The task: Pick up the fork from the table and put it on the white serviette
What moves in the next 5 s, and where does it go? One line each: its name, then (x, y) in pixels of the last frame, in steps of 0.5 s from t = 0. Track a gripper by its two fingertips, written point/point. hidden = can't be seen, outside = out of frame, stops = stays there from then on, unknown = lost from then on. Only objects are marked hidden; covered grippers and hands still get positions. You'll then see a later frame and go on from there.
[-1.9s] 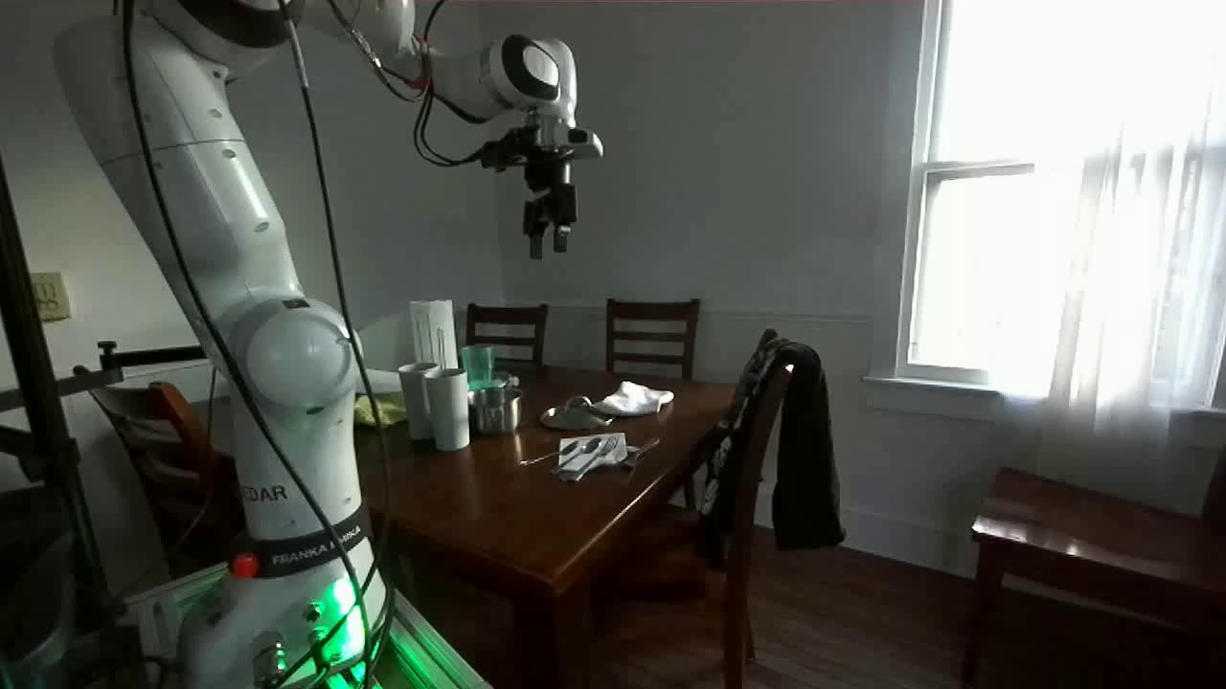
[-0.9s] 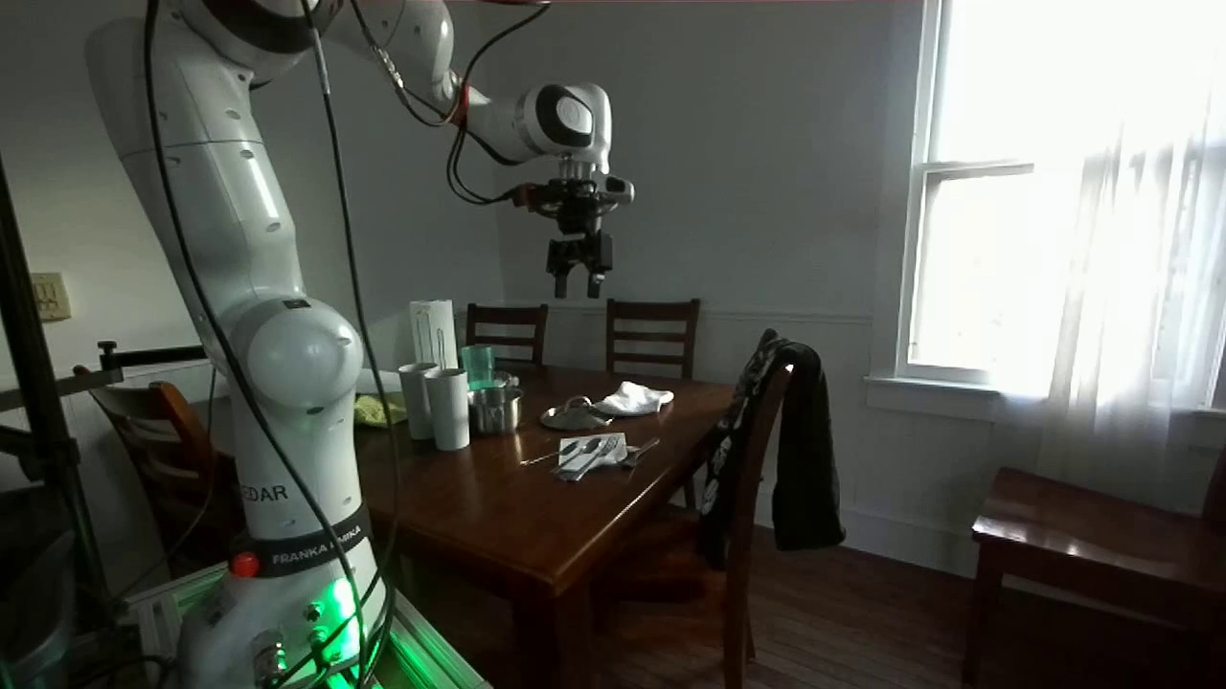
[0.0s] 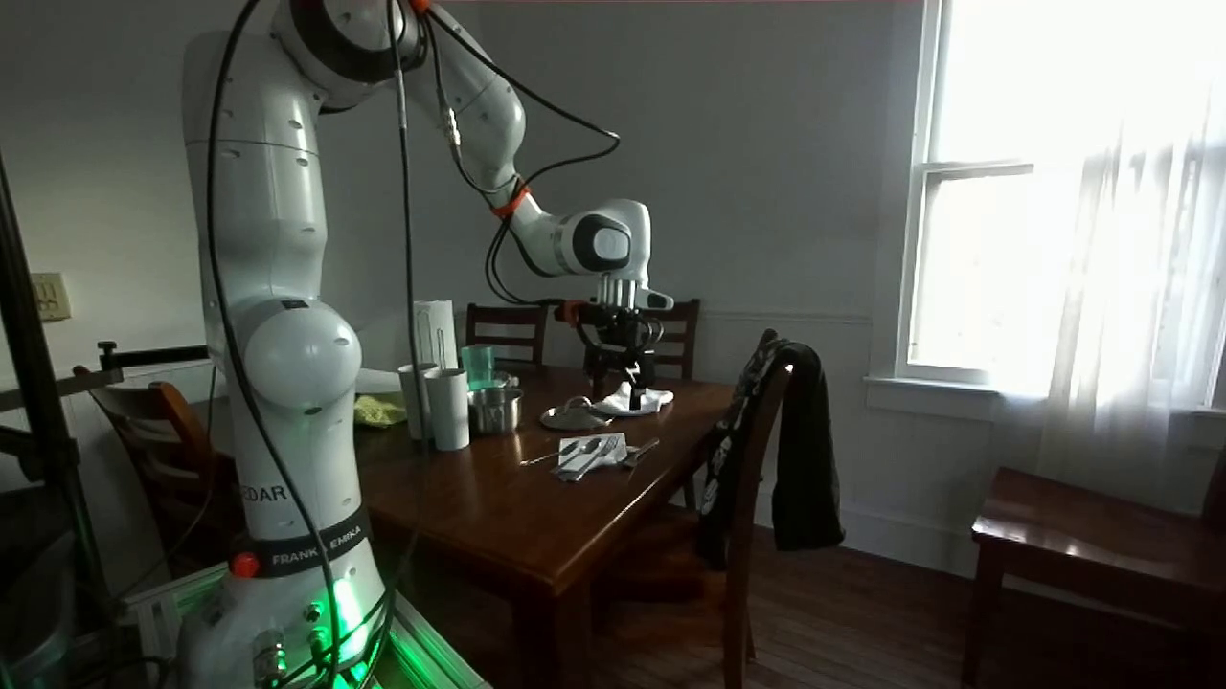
gripper: (635, 409)/(601, 401) (635, 413)/(601, 404) (643, 433)/(611, 422) (650, 436)/(621, 423) (649, 447)/(629, 438) (649, 453)/(632, 445) (651, 456)/(635, 449) (653, 457)/(639, 451) (661, 458)/(647, 453) (659, 459)/(638, 451) (655, 461)/(632, 454)

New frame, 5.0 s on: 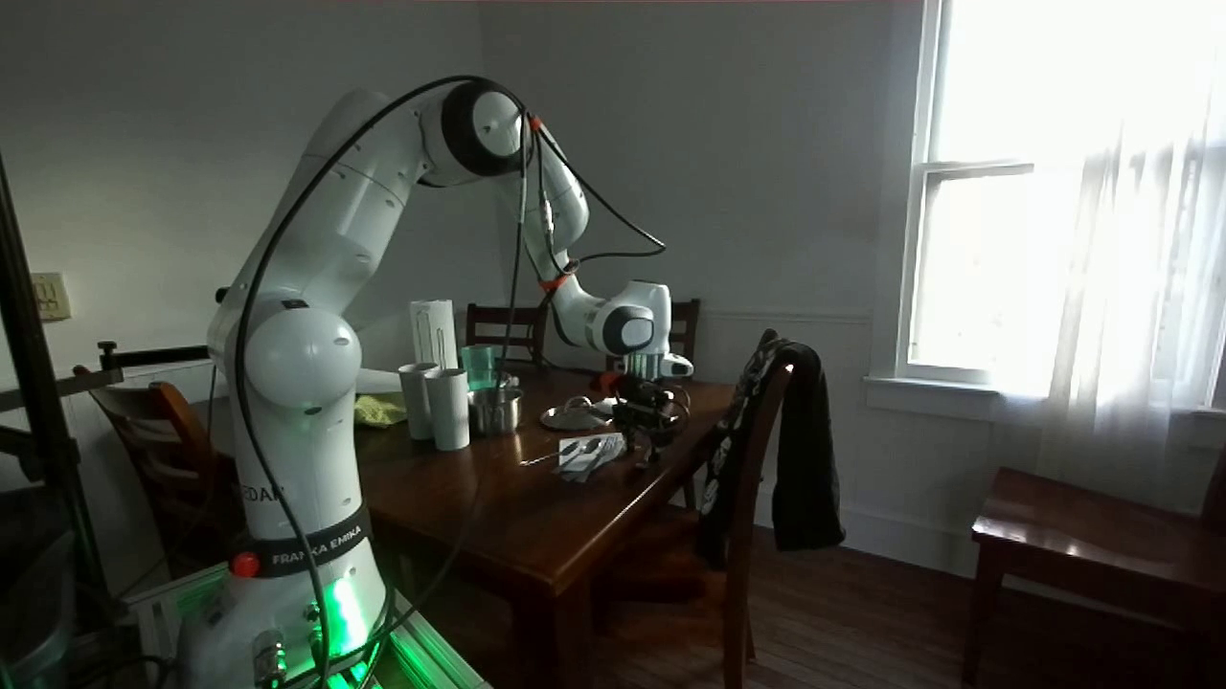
metal fork: (646, 455) (644, 457) (640, 439) (604, 388) (587, 380) (576, 384) (571, 393) (578, 410) (586, 429) (598, 445) (599, 448)
gripper: (655, 461)/(632, 454) (653, 458)/(645, 456) (651, 444)/(647, 443) (615, 391)/(611, 390) (590, 371)/(588, 369) (586, 389)/(586, 386) (578, 391)/(579, 388) (579, 406)/(580, 404) (590, 431)/(593, 429) (594, 439)/(598, 437) (594, 444)/(599, 443)

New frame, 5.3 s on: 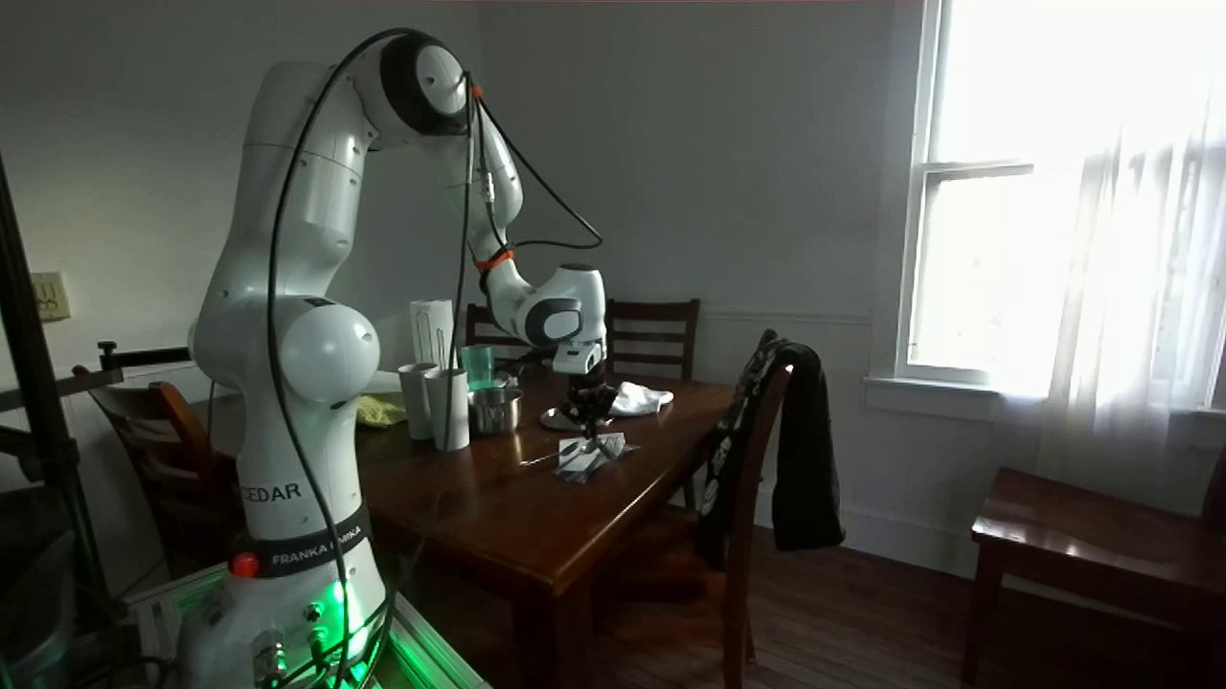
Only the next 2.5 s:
gripper: (588, 436)/(593, 434) (589, 435)/(594, 433) (596, 439)/(601, 438) (598, 452)/(603, 452) (595, 455)/(609, 454) (587, 437)/(622, 430)

